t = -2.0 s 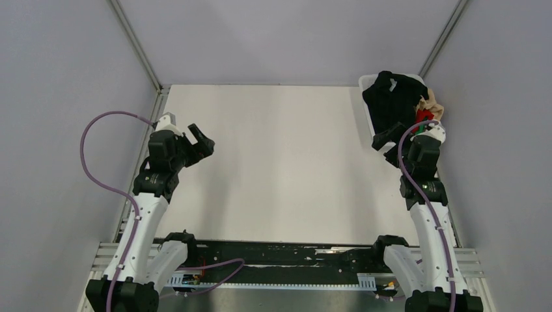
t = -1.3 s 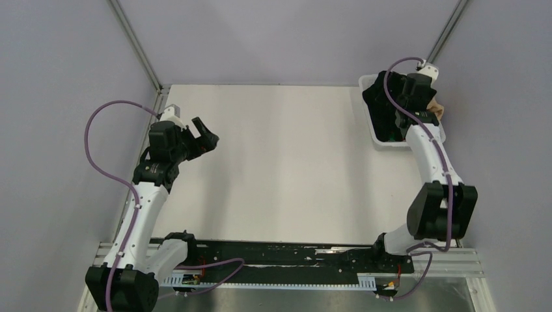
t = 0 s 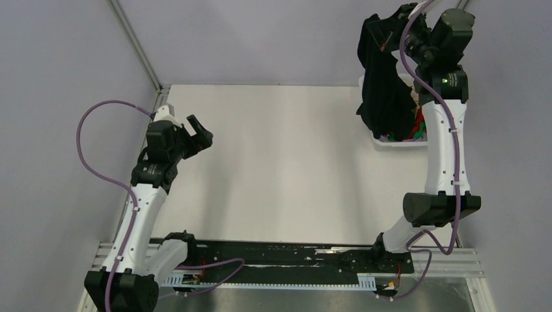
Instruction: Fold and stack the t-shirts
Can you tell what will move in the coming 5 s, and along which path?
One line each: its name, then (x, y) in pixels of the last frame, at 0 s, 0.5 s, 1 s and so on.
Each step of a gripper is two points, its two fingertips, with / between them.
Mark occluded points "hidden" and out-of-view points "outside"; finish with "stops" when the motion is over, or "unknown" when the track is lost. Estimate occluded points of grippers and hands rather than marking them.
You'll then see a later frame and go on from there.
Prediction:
black t-shirt: (386, 79) (336, 105) (286, 131) (287, 156) (289, 160) (290, 160) (284, 150) (274, 147) (260, 151) (256, 162) (256, 166)
robot's left gripper: (189, 144)/(211, 134) (188, 146)/(209, 135) (182, 151)/(202, 137) (191, 161)/(211, 147) (214, 165)/(231, 152) (231, 151)/(243, 140) (238, 136)/(238, 136) (191, 90)/(191, 90) (154, 94)/(154, 94) (189, 97)/(197, 92) (192, 119)/(211, 107)
robot's right gripper: (369, 24)/(370, 24) (292, 24)/(293, 23) (282, 32)/(283, 31) (339, 118)/(340, 119) (344, 124)/(345, 125) (344, 132)/(345, 133) (347, 128)/(349, 129) (363, 87)/(364, 87) (369, 92)/(370, 91) (336, 108)/(348, 113) (325, 116)/(346, 125)

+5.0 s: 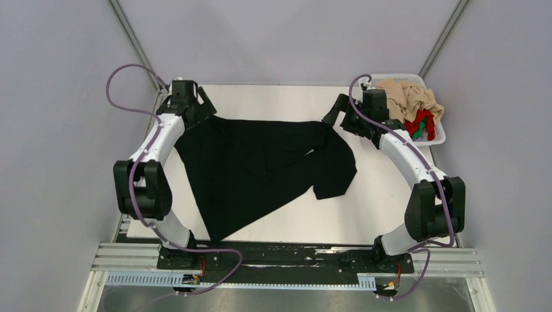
black t-shirt: (256, 166) (256, 166) (263, 156) (261, 146) (261, 145) (261, 145) (261, 145) (261, 145) (259, 143) (257, 140) (254, 136)
robot's left gripper: (193, 125)/(213, 112) (214, 184)/(233, 172) (220, 154)/(237, 141) (213, 148)/(231, 136) (179, 185)/(197, 167) (189, 187)/(204, 170) (193, 181)/(202, 170) (199, 177)/(199, 177) (196, 180)/(196, 180) (195, 183)/(195, 183) (188, 151)/(188, 151)
robot's right gripper: (324, 119)/(345, 127) (320, 146)/(341, 153) (319, 157)/(340, 166) (316, 153)/(338, 162) (324, 146)/(346, 156) (326, 151)/(348, 160) (328, 152)/(351, 161) (329, 158)/(352, 168) (332, 178)/(350, 187) (322, 183)/(327, 186) (334, 149)/(335, 149)

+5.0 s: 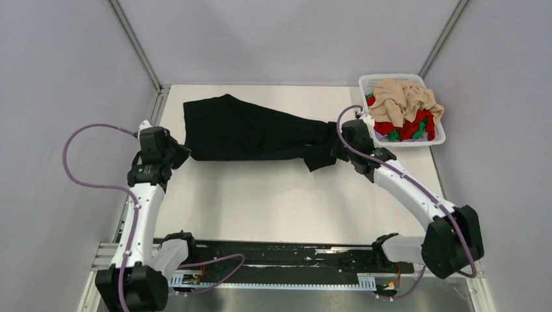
black t-shirt: (254, 134) (263, 131) (273, 128) (280, 159) (266, 172) (269, 166) (271, 160) stops
robot's left gripper: (188, 150)/(188, 150) (155, 86)/(155, 86) (114, 54)/(114, 54) (99, 95)/(99, 95) (149, 94)/(149, 94) (187, 123)/(187, 123) (193, 109)/(193, 109) (183, 109)/(199, 95) (202, 157)/(220, 144) (203, 178)/(220, 163) (203, 182)/(219, 167)
robot's right gripper: (334, 147)/(335, 147) (360, 84)/(361, 84) (410, 62)/(411, 62) (435, 83)/(436, 82) (368, 76)/(369, 76) (332, 105)/(333, 105) (326, 92)/(327, 92) (315, 94)/(336, 101) (328, 153)/(350, 162) (338, 190)/(347, 195) (345, 192)/(346, 193)

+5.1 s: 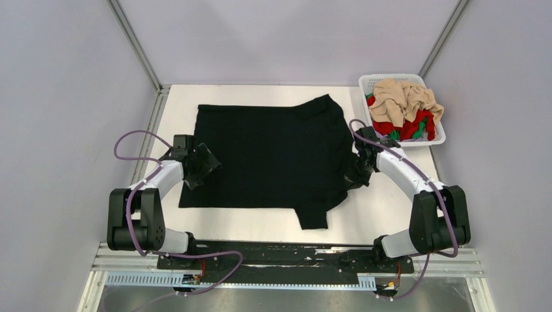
black t-shirt: (272, 159) (272, 159) (272, 160) (272, 160) (272, 166) (272, 167) (272, 167) (273, 167) (280, 165) stops
robot's right gripper: (346, 187)/(347, 188) (346, 180)/(366, 188) (317, 214)/(335, 217) (316, 223)/(317, 223) (311, 230)/(324, 230) (320, 200)/(343, 211) (334, 215)/(347, 222) (346, 207)/(347, 208) (358, 194)/(365, 197) (327, 188)/(352, 197) (300, 227)/(325, 225)

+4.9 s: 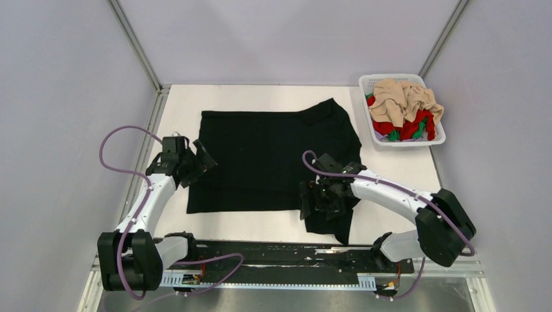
black t-shirt: (281, 165) (281, 166) (281, 166) (281, 166) (281, 165) (281, 164) (281, 164) (281, 164) (281, 158) (280, 150) (280, 150)
robot's left gripper: (197, 178)/(215, 163) (196, 183)/(214, 168) (203, 164)/(220, 149) (208, 167)/(225, 153) (207, 166)/(224, 153) (206, 166)/(223, 153) (205, 158)/(224, 147) (209, 149)/(228, 139) (212, 142)/(231, 132) (210, 133)/(228, 123) (189, 159)/(210, 145)
robot's right gripper: (301, 218)/(326, 218) (296, 236)/(321, 231) (313, 140)/(336, 147) (310, 108)/(329, 117) (303, 96)/(320, 104) (300, 71)/(312, 81) (307, 82)/(324, 90) (315, 133)/(336, 141) (316, 126)/(336, 133) (317, 112)/(337, 120) (339, 108)/(362, 120)

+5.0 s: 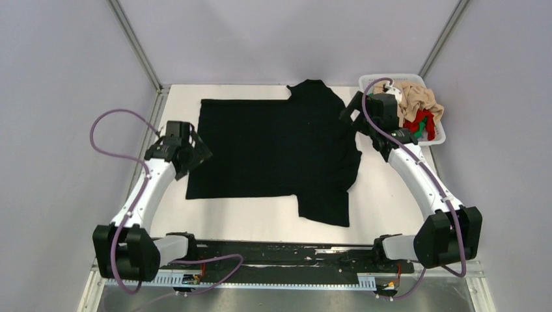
black t-shirt: (280, 150) (280, 150) (280, 150) (280, 150) (280, 150) (279, 154) (279, 155) (280, 160) (279, 163) (279, 156) (279, 147)
robot's left gripper: (187, 171)/(207, 156) (185, 204)/(199, 184) (189, 201)/(199, 184) (194, 189)/(195, 186) (193, 190)/(193, 190) (189, 194)/(189, 194) (191, 195)/(191, 195) (190, 197)/(190, 197) (188, 199)/(188, 199) (191, 186)/(191, 186) (191, 168)/(191, 168)
robot's right gripper: (342, 113)/(365, 125) (342, 127)/(365, 139) (342, 129)/(365, 140) (344, 129)/(368, 140) (342, 140)/(366, 150) (325, 196)/(348, 202) (329, 221)/(341, 224) (332, 234)/(333, 235) (324, 230)/(325, 231) (326, 187)/(327, 188) (329, 156)/(329, 157)

